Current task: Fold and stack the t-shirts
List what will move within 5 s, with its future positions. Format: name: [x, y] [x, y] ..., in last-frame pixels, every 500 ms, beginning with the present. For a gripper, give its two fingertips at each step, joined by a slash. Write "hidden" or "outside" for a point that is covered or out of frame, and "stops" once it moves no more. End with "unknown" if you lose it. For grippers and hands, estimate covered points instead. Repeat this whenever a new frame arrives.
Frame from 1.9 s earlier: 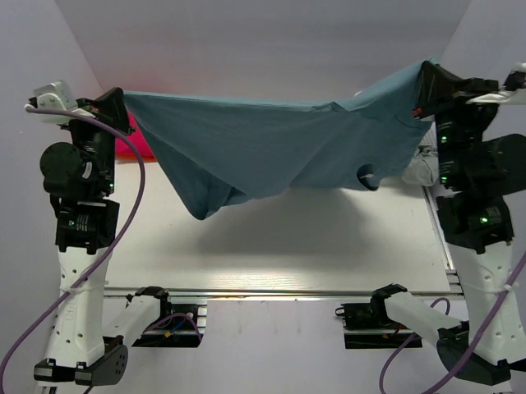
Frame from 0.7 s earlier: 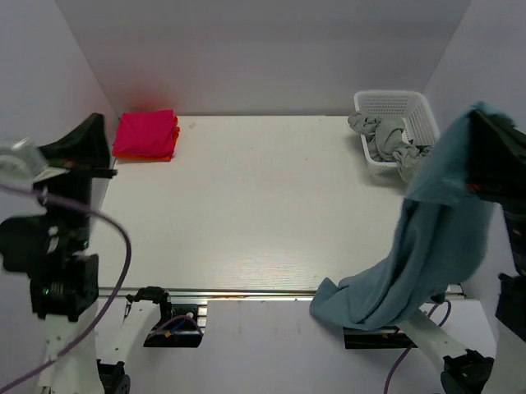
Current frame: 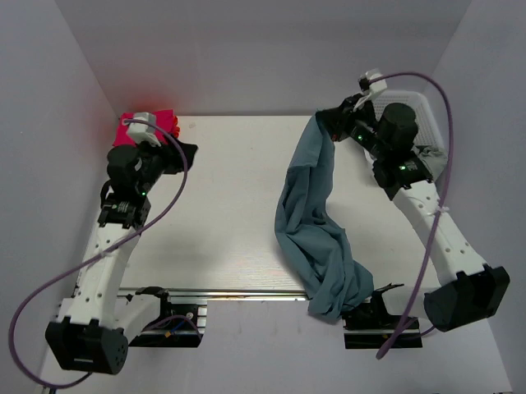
blue t-shirt: [319, 228] [321, 241] [322, 247] [321, 247] [321, 248] [318, 245] [308, 221] [290, 188] [279, 161] [288, 177] [288, 205]
robot's left gripper: [179, 145]/[197, 145] [255, 208]/[272, 216] [285, 275]/[299, 292] [295, 285]/[309, 302] [290, 283]/[304, 299] [290, 278]/[290, 278] [241, 215]/[241, 215] [168, 155]/[168, 155] [83, 97]/[83, 97] [79, 80]/[79, 80] [38, 98]/[38, 98]
robot's right gripper: [318, 111]/[318, 111] [340, 173]/[340, 173] [347, 177]/[347, 177] [353, 176]/[353, 176] [353, 177]/[353, 177] [354, 177]/[354, 177] [379, 138]/[379, 138] [451, 85]/[451, 85] outside outside outside

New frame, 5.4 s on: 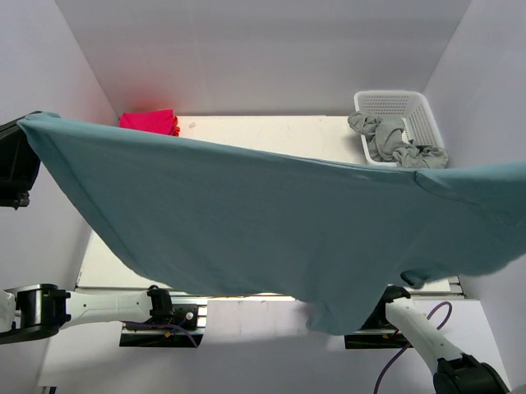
blue t-shirt: [279, 223] [287, 220] [286, 206] [291, 206] [283, 193] [283, 164] [288, 154] [290, 183] [282, 214] [270, 228] [270, 226]
robot's left gripper: [46, 107]/[46, 107] [150, 111]/[150, 111] [186, 131]/[186, 131] [197, 121]/[197, 121] [181, 117]/[181, 117] [124, 91]/[124, 91] [83, 90]/[83, 90] [51, 97]/[51, 97] [105, 115]/[105, 115] [160, 147]/[160, 147] [174, 145]/[174, 145]
robot's right gripper: outside [470, 87]/[470, 87] [398, 108]/[398, 108] [378, 110]/[378, 110] [380, 100]/[380, 100] [436, 54]/[436, 54] outside outside [448, 71]/[448, 71] [360, 121]/[360, 121] [338, 125]/[338, 125]

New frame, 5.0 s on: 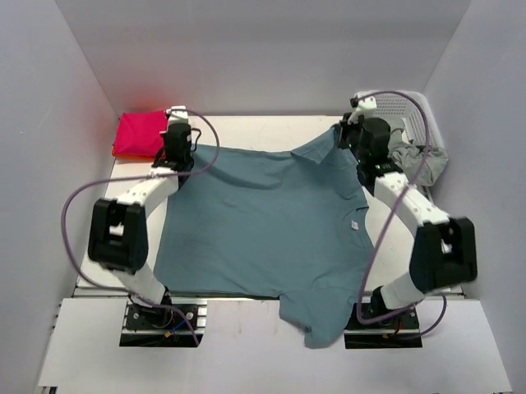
blue t-shirt: [270, 227] [270, 219] [270, 218] [270, 218] [270, 218] [270, 216] [270, 214] [270, 213] [270, 213] [272, 199] [275, 180]
robot's left gripper: [174, 145]/[174, 145] [174, 135]/[195, 134] [182, 129]/[206, 128] [202, 180]/[223, 179] [204, 187]/[225, 185] [206, 186]/[226, 184] [206, 185]/[227, 183] [201, 185]/[222, 183] [192, 189]/[215, 185] [198, 177]/[219, 172] [203, 158]/[223, 153]
robot's right gripper: [338, 125]/[338, 125] [320, 116]/[333, 116] [310, 117]/[334, 116] [312, 152]/[328, 151] [309, 161]/[321, 159] [312, 151]/[312, 151] [296, 124]/[301, 123] [295, 131]/[317, 130] [321, 211]/[345, 215] [319, 184]/[342, 188] [321, 151]/[342, 154]

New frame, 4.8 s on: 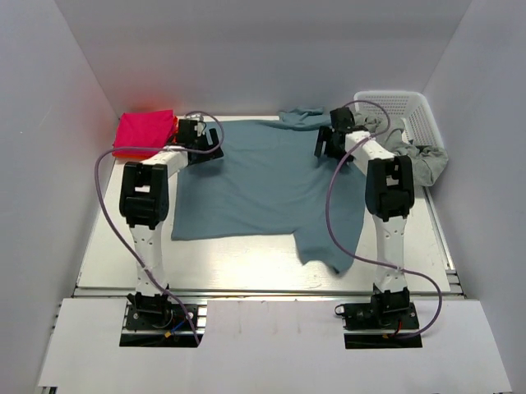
robot's left gripper: [201, 160]/[222, 155] [199, 168]/[221, 163] [178, 225]/[201, 214] [176, 224]/[199, 212] [171, 227]/[193, 213] [159, 236]/[180, 219] [159, 235]/[177, 219] [163, 232]/[175, 222] [173, 229]/[173, 229] [177, 218]/[177, 218] [175, 195]/[175, 195]
robot's right gripper: [320, 156]/[341, 160] [319, 167]/[342, 168] [285, 244]/[305, 237] [268, 260]/[287, 251] [273, 258]/[293, 247] [323, 269]/[351, 273] [319, 273]/[339, 277] [326, 278]/[326, 278] [326, 271]/[326, 271] [319, 233]/[319, 233] [319, 193]/[319, 193]

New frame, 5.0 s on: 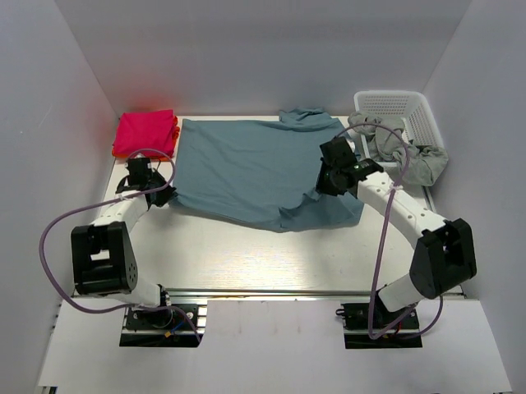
blue t-shirt: [271, 171] [270, 163] [268, 158] [268, 158] [268, 158] [267, 179] [265, 206] stops
robot's left gripper: [175, 194]/[175, 194] [174, 179]/[174, 179] [176, 171]/[176, 171] [166, 169]/[179, 150] [184, 170]/[200, 156] [184, 202]/[201, 188] [165, 241]/[185, 223] [160, 225]/[180, 207] [159, 221]/[179, 203] [155, 199]/[176, 182] [159, 173]/[178, 163]
robot's right gripper: [320, 190]/[320, 190] [328, 158]/[328, 158] [326, 138]/[326, 138] [315, 136]/[337, 137] [311, 165]/[332, 168] [320, 194]/[341, 202] [322, 234]/[344, 239] [292, 214]/[311, 215] [276, 177]/[294, 178] [286, 132]/[307, 133] [303, 140]/[324, 139]

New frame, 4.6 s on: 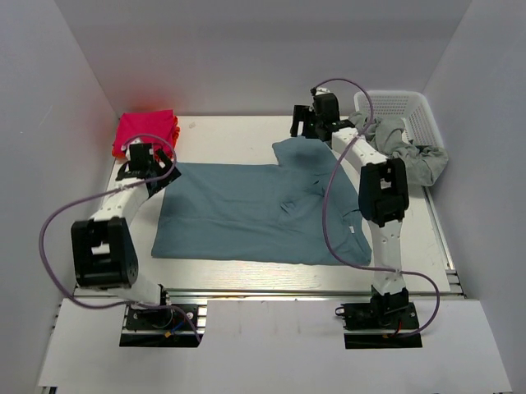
blue t-shirt: [265, 209] [265, 209] [265, 209] [265, 209] [265, 209] [264, 212] [263, 219] [261, 225] stops
robot's left gripper: [155, 190]/[176, 175] [162, 171]/[179, 162] [173, 168]/[175, 166] [175, 168]/[175, 168] [173, 164]/[173, 164] [169, 171]/[169, 171] [160, 184]/[160, 184] [156, 198]/[157, 198] [130, 228]/[149, 208] [176, 201]/[196, 189] [176, 208]/[196, 196]
robot's right gripper: [292, 131]/[314, 132] [303, 135]/[324, 133] [307, 133]/[321, 132] [313, 134]/[313, 134] [322, 141]/[322, 141] [339, 148]/[339, 148] [354, 172]/[354, 172] [355, 210]/[355, 210] [339, 227]/[359, 234] [310, 209]/[328, 210] [299, 206]/[316, 207]

